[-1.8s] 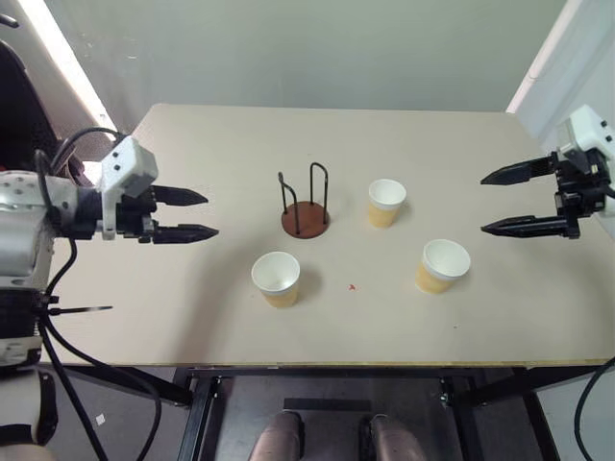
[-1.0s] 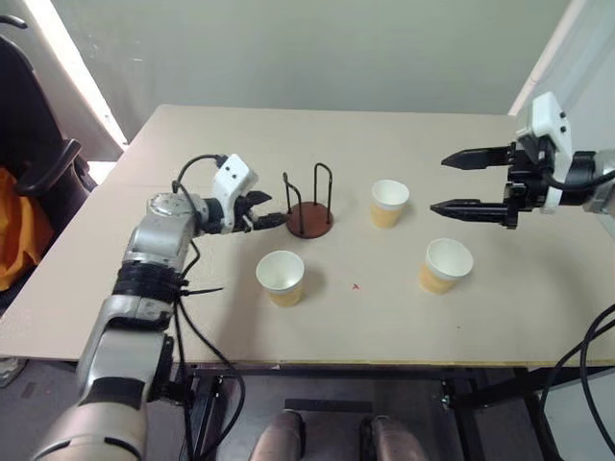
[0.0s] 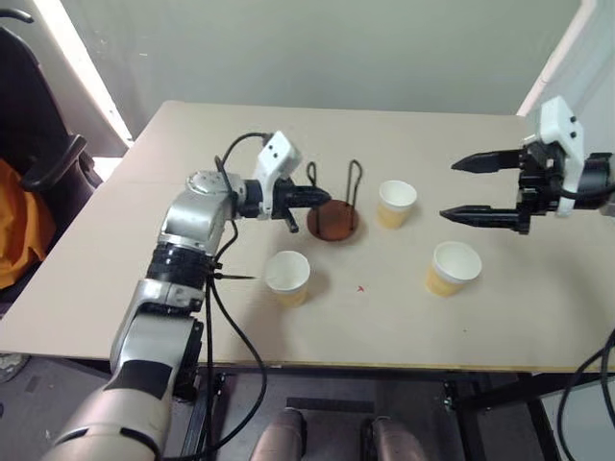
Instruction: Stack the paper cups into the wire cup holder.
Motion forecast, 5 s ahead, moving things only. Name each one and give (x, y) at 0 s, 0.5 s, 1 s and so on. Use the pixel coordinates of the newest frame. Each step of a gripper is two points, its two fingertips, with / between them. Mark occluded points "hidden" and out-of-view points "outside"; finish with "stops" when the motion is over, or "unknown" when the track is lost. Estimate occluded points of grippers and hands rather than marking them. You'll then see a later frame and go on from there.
wire cup holder with round wooden base: (333, 206) (359, 258) (364, 277) (361, 279) (359, 281) (357, 281) stops
yellow and white paper cup: (453, 267) (453, 267) (453, 267) (450, 266) (447, 266) (446, 265) (419, 226) (386, 216) (366, 257) (360, 272) (360, 272)
yellow and white paper cup: (288, 279) (288, 279) (288, 279) (285, 279) (283, 281) (282, 281) (279, 282) (278, 282) stops
left gripper: (330, 195)/(332, 199) (355, 245)/(357, 249) (360, 261)/(366, 277) (335, 245)/(338, 281) (324, 221)/(327, 268) (320, 209)/(323, 259) (306, 206)/(310, 255) (296, 208)/(301, 255) (298, 207)/(304, 254) (294, 190)/(308, 230) (280, 185)/(300, 220)
right gripper: (451, 167)/(439, 213) (449, 221)/(450, 270) (450, 230)/(453, 280) (455, 240)/(457, 288) (449, 252)/(450, 293) (443, 265)/(443, 285) (426, 230)/(423, 243) (400, 221)/(397, 235) (376, 219)/(391, 250) (375, 198)/(392, 233) (382, 198)/(389, 216)

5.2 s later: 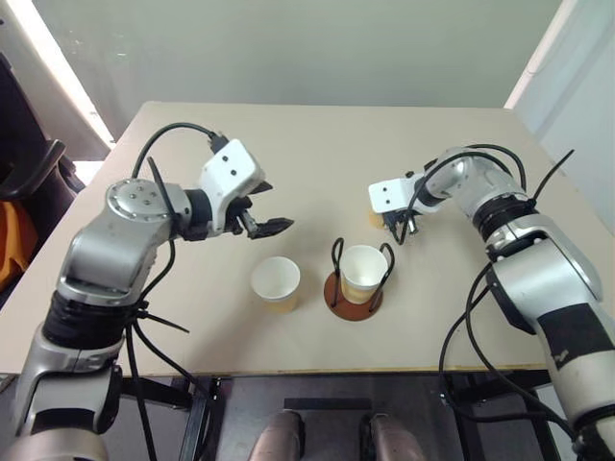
wire cup holder with round wooden base: (354, 283) (354, 283) (351, 280) (351, 280) (351, 280) (351, 280) (354, 280) (357, 280) (361, 280) (367, 284) (370, 285)
yellow and white paper cup: (360, 272) (360, 272) (357, 271) (357, 271) (355, 273) (355, 273) (359, 273) (362, 273) (366, 274) (372, 277) (377, 278)
yellow and white paper cup: (384, 204) (381, 134) (370, 217) (367, 230) (358, 252) (356, 266) (360, 266) (364, 266) (368, 267) (374, 270) (380, 272)
yellow and white paper cup: (275, 284) (275, 284) (273, 281) (273, 281) (273, 281) (273, 281) (273, 281) (292, 246) (317, 202) (363, 213) (371, 241)
left gripper: (273, 187)/(294, 222) (271, 195)/(283, 239) (278, 229)/(280, 274) (274, 235)/(277, 279) (276, 237)/(281, 281) (262, 225)/(266, 267) (283, 245)/(277, 279) (304, 214)/(300, 236) (329, 173)/(326, 181) (381, 183)/(378, 189) (391, 215)/(388, 222)
right gripper: (384, 200)/(387, 211) (396, 139)/(385, 161) (387, 224)/(381, 244) (382, 236)/(381, 253) (366, 248)/(382, 262) (339, 196)/(371, 248) (385, 223)/(396, 280) (412, 213)/(415, 272) (445, 200)/(440, 260) (465, 204)/(458, 267) (473, 212)/(462, 278)

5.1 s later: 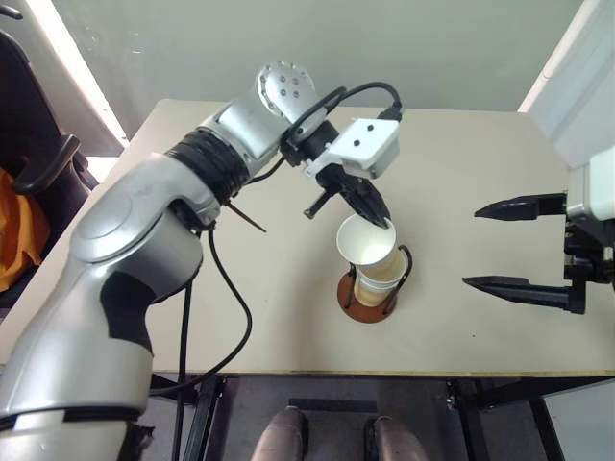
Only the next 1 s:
yellow and white paper cup: (371, 247) (380, 257) (380, 264)
left gripper: (391, 222)/(387, 229) (402, 224)/(386, 243) (369, 210)/(345, 248)

